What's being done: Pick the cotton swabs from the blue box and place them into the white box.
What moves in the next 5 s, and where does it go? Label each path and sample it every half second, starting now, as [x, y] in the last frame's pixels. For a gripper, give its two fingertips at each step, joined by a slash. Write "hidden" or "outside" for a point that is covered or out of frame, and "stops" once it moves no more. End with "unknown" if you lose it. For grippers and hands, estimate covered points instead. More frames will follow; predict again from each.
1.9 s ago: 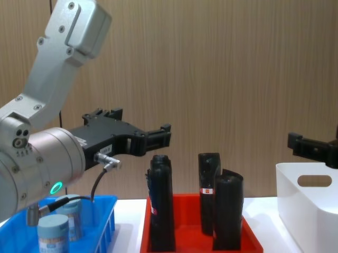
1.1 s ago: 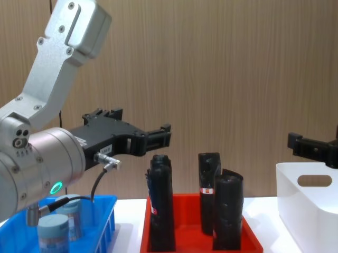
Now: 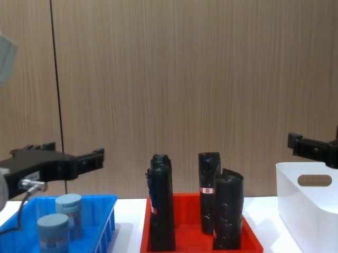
cotton swab jar with blue lid: [54, 238] [54, 238] [54, 238] [54, 238] [54, 238] [54, 238] [57, 237] [63, 226] [76, 191] [93, 161] [116, 146]
left gripper: [99, 156]/[51, 148] [71, 182]/[23, 178] [58, 206]/[19, 207] [55, 214]/[22, 213] [63, 219]/[34, 216] [68, 224]/[44, 220] [66, 228]/[52, 223] [70, 219]/[58, 214] [82, 186]/[71, 181] [98, 157]/[87, 152] [118, 140]/[108, 136]

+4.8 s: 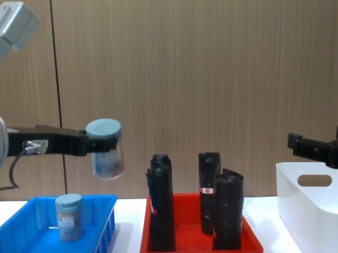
cotton swab jar with blue lid: [106, 149] [132, 142] [155, 143] [170, 145] [165, 152] [159, 155] [157, 157] stops
left gripper: [110, 143]/[99, 139] [131, 135]/[121, 132] [149, 134]/[140, 131] [156, 135]/[148, 132] [149, 141]/[142, 137] [143, 145]/[137, 140] [141, 146]/[135, 140] stops
right gripper: [293, 140]/[337, 132] [293, 140]/[337, 132] [293, 140]/[337, 132] [293, 140]/[337, 132] [293, 140]/[337, 132] [291, 140]/[337, 130] [278, 148]/[319, 132] [262, 158]/[297, 135] [239, 164]/[267, 139] [211, 169]/[234, 142] [191, 174]/[214, 146]

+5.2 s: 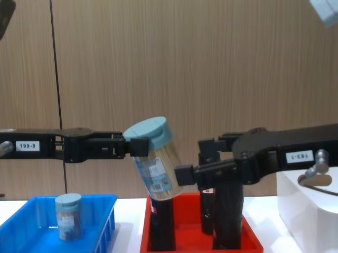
cotton swab jar with blue lid: [156, 158] [155, 158] [154, 160] [153, 162] [152, 165] [154, 170] [156, 175] [169, 171] [215, 145] [267, 119] [307, 127]
right gripper: [184, 176]/[206, 147] [161, 180]/[184, 151] [153, 182]/[177, 152] [145, 184]/[170, 153] [139, 185]/[164, 154] [140, 186]/[164, 158] [142, 186]/[164, 162] [155, 181]/[176, 158] [201, 154]/[222, 137] [252, 125]/[276, 113] [291, 133]/[310, 122]

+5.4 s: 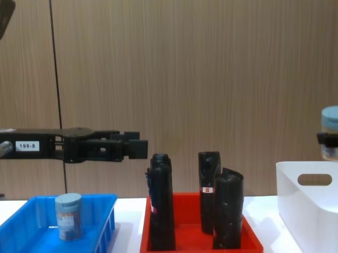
cotton swab jar with blue lid: [337, 133] [331, 197] hidden hidden hidden hidden hidden hidden hidden hidden hidden
left gripper: [139, 149]/[133, 138] [139, 149]/[133, 138] [139, 149]/[133, 138] [144, 153]/[135, 141] [159, 161]/[140, 147] [173, 167]/[145, 150] [178, 165]/[143, 147] [178, 158]/[139, 140] [175, 148]/[131, 129] [170, 138]/[123, 119] [167, 133]/[118, 113]
right gripper: [323, 139]/[337, 130] [327, 154]/[337, 145] [325, 159]/[337, 148] [320, 160]/[337, 149] [308, 160]/[337, 147] [297, 157]/[337, 143] [294, 147]/[337, 136] [293, 141]/[337, 133] stops

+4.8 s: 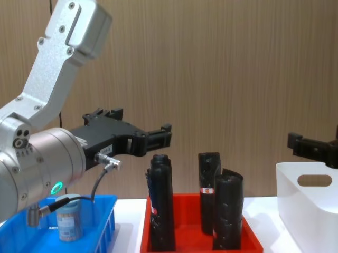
black garbage bag roll: [228, 211] [228, 211] [228, 211] [228, 211] [228, 211] [228, 211] [228, 208] [228, 203] [229, 198] [248, 174] [281, 137]
right gripper: [293, 140]/[337, 132] [293, 141]/[337, 133] [276, 150]/[318, 143] [259, 160]/[298, 154] [240, 172]/[273, 165] [221, 183]/[248, 175] [215, 182]/[237, 175] [216, 174]/[237, 167] [218, 165]/[236, 160] [239, 140]/[257, 136] [273, 105]/[293, 101]

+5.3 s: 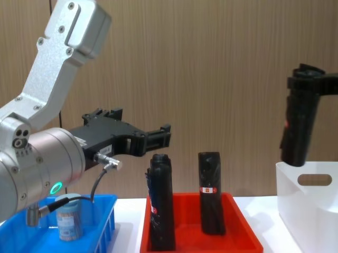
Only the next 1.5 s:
black garbage bag roll: [301, 115] [325, 128] [336, 192] hidden
right gripper: [293, 83]/[314, 80] [317, 96]/[334, 93] [325, 112]/[337, 108] [326, 120]/[337, 114]

